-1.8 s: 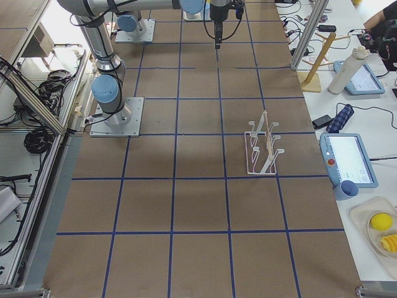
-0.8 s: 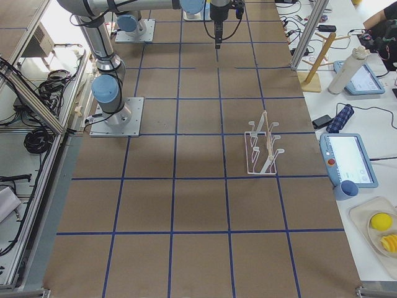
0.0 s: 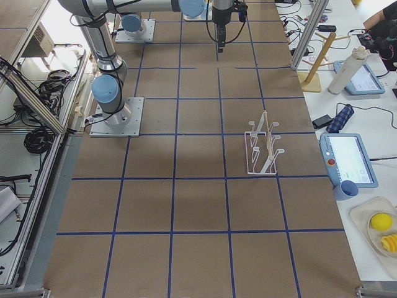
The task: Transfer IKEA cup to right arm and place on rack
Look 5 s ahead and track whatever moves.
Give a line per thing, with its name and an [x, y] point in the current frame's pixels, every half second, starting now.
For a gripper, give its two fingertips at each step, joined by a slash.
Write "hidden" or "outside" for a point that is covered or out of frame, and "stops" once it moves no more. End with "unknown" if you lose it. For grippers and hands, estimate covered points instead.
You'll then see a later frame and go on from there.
robot's left gripper: outside outside outside outside outside/[209, 3] [212, 2]/[209, 6] [211, 5]/[209, 7] [210, 7]/[210, 7] [211, 2]/[211, 2] outside outside
robot's right gripper: [220, 40]/[221, 53] [223, 49]/[225, 63] [219, 61]/[221, 76] [217, 76]/[215, 93] [210, 73]/[202, 93] [206, 54]/[195, 73] [207, 30]/[194, 47] [211, 4]/[198, 20] outside/[206, 3] outside outside

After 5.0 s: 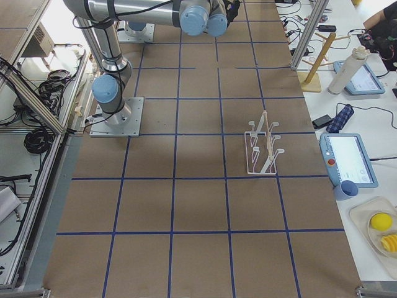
robot's right gripper: outside outside outside outside outside outside outside outside outside outside/[211, 12] [219, 32]/[218, 46]

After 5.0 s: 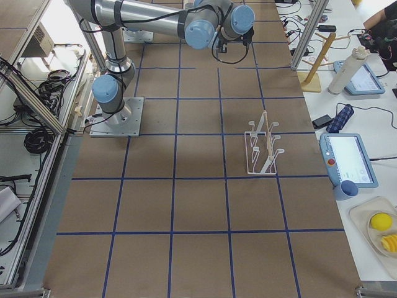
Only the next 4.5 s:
light blue cup: hidden hidden hidden [246, 117] [249, 122] [249, 125] [248, 127] stops
robot's right gripper: [220, 33]/[218, 47] [233, 71]/[235, 83] [244, 97]/[247, 107] [251, 110]/[253, 121] [252, 114]/[254, 125] [254, 114]/[256, 126] [254, 106]/[258, 121] [241, 74]/[246, 89] [225, 45]/[228, 58] [217, 34]/[218, 47]

